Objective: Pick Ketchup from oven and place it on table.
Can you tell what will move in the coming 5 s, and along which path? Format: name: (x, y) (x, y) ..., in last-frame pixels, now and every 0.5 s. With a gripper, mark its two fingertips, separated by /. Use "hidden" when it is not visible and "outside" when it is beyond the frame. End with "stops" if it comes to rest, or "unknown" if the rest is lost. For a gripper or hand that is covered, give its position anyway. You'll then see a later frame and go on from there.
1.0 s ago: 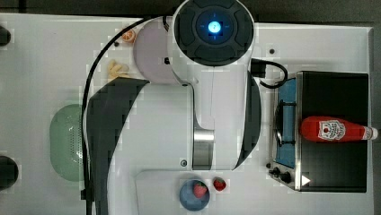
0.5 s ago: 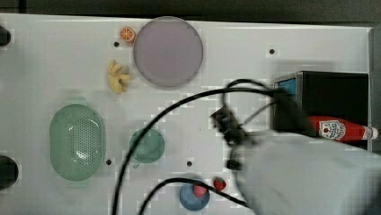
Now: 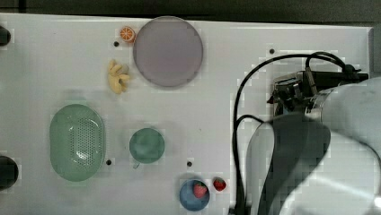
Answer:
red ketchup bottle: hidden (337, 129) (337, 129) (331, 127) (335, 124) (313, 112) (219, 76) hidden hidden hidden hidden
gripper: (295, 139)/(281, 102) (349, 148)/(344, 113) (360, 158)/(362, 127) (329, 144)/(331, 117) (337, 140)/(337, 118) (319, 122)/(312, 93) (214, 86)/(197, 61) (194, 127)/(181, 112) (213, 130)/(202, 116) (212, 129)/(197, 110) (214, 98)/(195, 72)

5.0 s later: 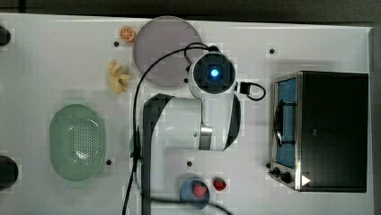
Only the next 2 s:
gripper: (214, 99)/(196, 74) (226, 74)/(201, 37) (226, 104)/(203, 72) (232, 102)/(210, 69) (228, 101)/(204, 66)

